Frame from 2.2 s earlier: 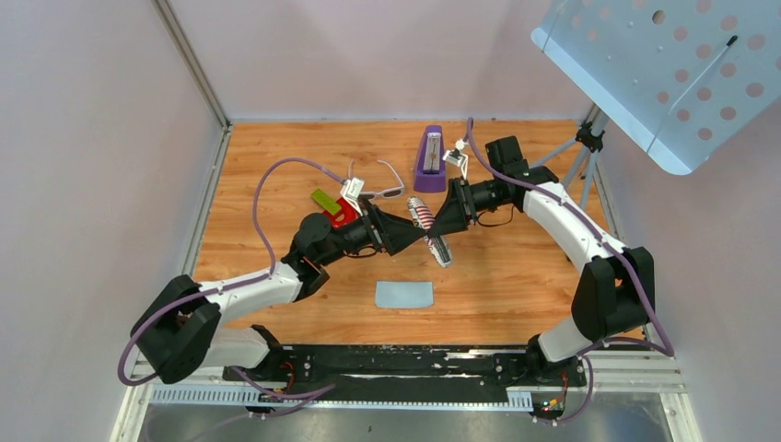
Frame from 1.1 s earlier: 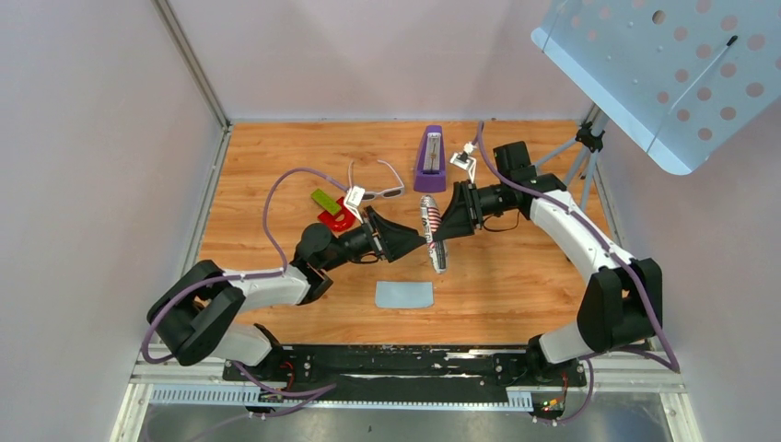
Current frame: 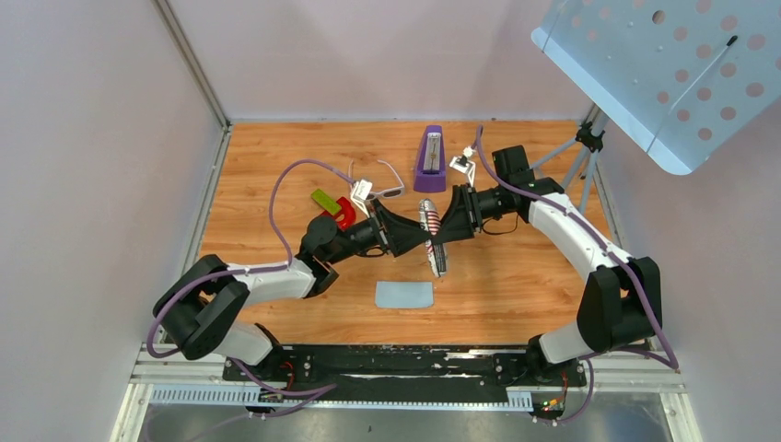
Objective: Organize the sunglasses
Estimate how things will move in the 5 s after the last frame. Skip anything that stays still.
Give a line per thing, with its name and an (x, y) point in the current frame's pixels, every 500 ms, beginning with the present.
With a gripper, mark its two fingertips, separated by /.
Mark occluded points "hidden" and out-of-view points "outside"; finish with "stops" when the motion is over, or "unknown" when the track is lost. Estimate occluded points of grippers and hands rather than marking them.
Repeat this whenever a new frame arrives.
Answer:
patterned glasses case: (433, 238) (431, 237) (429, 236) (426, 237) (418, 247) (409, 267) (408, 280) (411, 288) (416, 290) (421, 292) (413, 285)
robot's left gripper: (424, 226)/(431, 233) (418, 228)/(427, 234) (409, 227)/(423, 231) (394, 233)/(412, 234) (378, 215)/(400, 230) (391, 219)/(403, 250) (407, 243)/(402, 269) (412, 253)/(408, 267) (409, 259)/(406, 268) (405, 265)/(405, 267) (398, 265)/(398, 266)
robot's right gripper: (433, 240)/(431, 235) (432, 241)/(432, 236) (433, 238)/(435, 232) (434, 241)/(434, 236) (432, 244)/(431, 241) (418, 263)/(417, 263) (412, 275)/(411, 274) (414, 281)/(412, 280) (415, 281)/(413, 280) (421, 271)/(418, 271) (439, 247)/(436, 247)

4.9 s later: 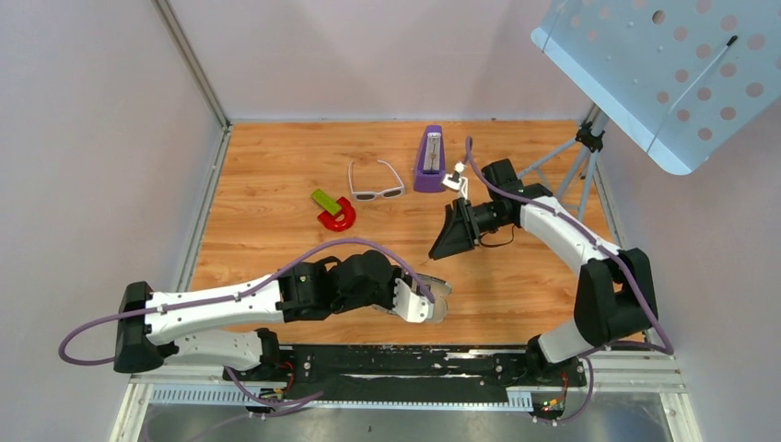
patterned glasses case: (416, 294) (405, 258) (411, 259) (412, 252) (413, 243) stops
robot's left gripper: (399, 269)/(399, 270) (387, 243)/(387, 243) (398, 241)/(398, 241) (402, 236)/(402, 236) (401, 227)/(402, 237) (390, 207)/(399, 224) (368, 239)/(382, 250) (369, 267)/(377, 274) (375, 264)/(382, 273) (354, 246)/(370, 254) (350, 243)/(365, 250)
robot's right gripper: (433, 255)/(429, 254) (464, 232)/(466, 228) (473, 238)/(477, 229) (473, 237)/(477, 229) (473, 237)/(477, 229) (473, 239)/(478, 230) (459, 268)/(460, 263) (444, 269)/(444, 265) (435, 281)/(435, 275) (430, 286)/(429, 280) (430, 285)/(429, 279)

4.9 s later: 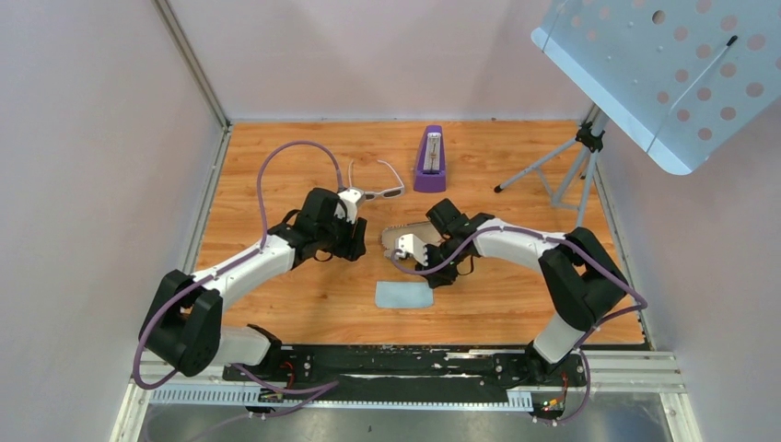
robot's left gripper: (350, 243)/(365, 250) (350, 244)/(365, 251) (358, 245)/(372, 252) (379, 262)/(387, 269) (376, 260)/(383, 270) (388, 256)/(390, 267) (374, 252)/(376, 265) (388, 263)/(388, 271) (391, 268)/(389, 278) stops

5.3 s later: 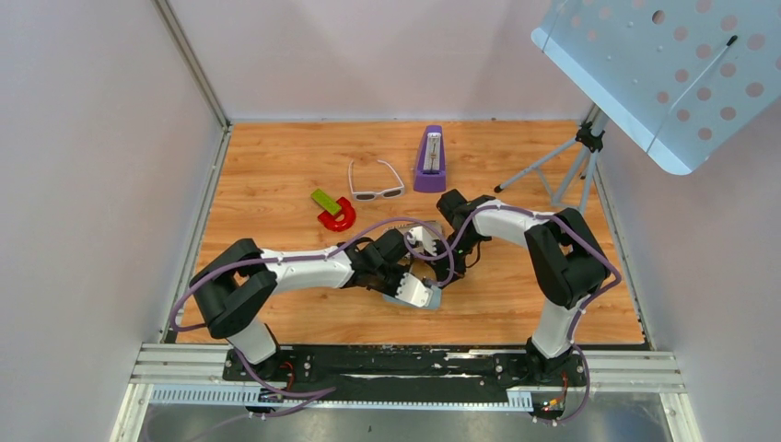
light blue cloth: (411, 294) (410, 289) (409, 283) (411, 270) (414, 258) (415, 252) stops
robot's left gripper: (392, 280)/(391, 282) (386, 277)/(386, 277) (380, 269)/(380, 269) (384, 261)/(384, 261) (392, 248)/(392, 248) (395, 242)/(395, 242) (392, 240)/(392, 240) (392, 246)/(392, 246) stops
robot's right gripper: (439, 287)/(439, 287) (439, 286)/(439, 286) (436, 274)/(436, 274) (437, 263)/(437, 263) (440, 243)/(440, 243) (441, 237)/(441, 237) (439, 238)/(439, 238) stops

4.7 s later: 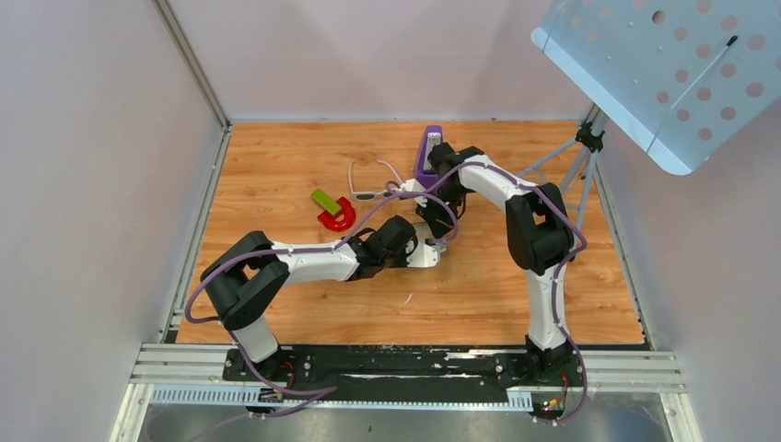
white sunglasses: (377, 183) (377, 183) (377, 183) (377, 183) (377, 183) (375, 183) (370, 177) (364, 170) (376, 204) (375, 211) (381, 210)
robot's left gripper: (390, 245)/(390, 248) (391, 228)/(392, 236) (349, 158)/(361, 166) (346, 177)/(359, 177) (343, 180)/(350, 180) (346, 181)/(349, 181) (345, 173)/(345, 173) (337, 165)/(337, 165) (354, 192)/(354, 192) (359, 201)/(359, 201) (363, 201)/(363, 201)
robot's right gripper: (436, 239)/(436, 239) (436, 237)/(437, 232) (447, 223)/(449, 217) (462, 242)/(464, 234) (458, 242)/(461, 235) (458, 241)/(461, 234) (472, 238)/(476, 231) (481, 193)/(483, 188) (407, 204)/(407, 199) (385, 227)/(384, 220) (421, 224)/(411, 196)

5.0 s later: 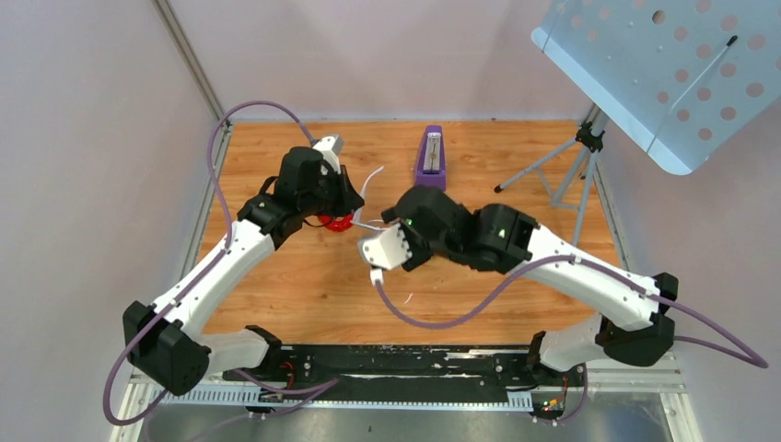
white sunglasses: (381, 210) (389, 207) (393, 206) (398, 207) (406, 211) (405, 210) (404, 209) (404, 209) (407, 211) (411, 210) (420, 230)
robot's left gripper: (363, 201)/(363, 201) (370, 198)/(370, 198) (372, 196)/(373, 196) (363, 197)/(386, 198) (382, 189)/(403, 187) (401, 184)/(413, 180) (377, 158)/(400, 156) (398, 188)/(415, 176) (407, 189)/(420, 178) (400, 183)/(416, 175) (377, 176)/(407, 177)
robot's right gripper: (421, 225)/(411, 197) (429, 238)/(408, 217) (406, 219)/(393, 210) (420, 220)/(408, 210) (424, 224)/(413, 214) (423, 226)/(412, 215) (423, 222)/(413, 210) (423, 222)/(413, 210) (423, 221)/(413, 209) (426, 218)/(417, 206) (439, 239)/(429, 235)

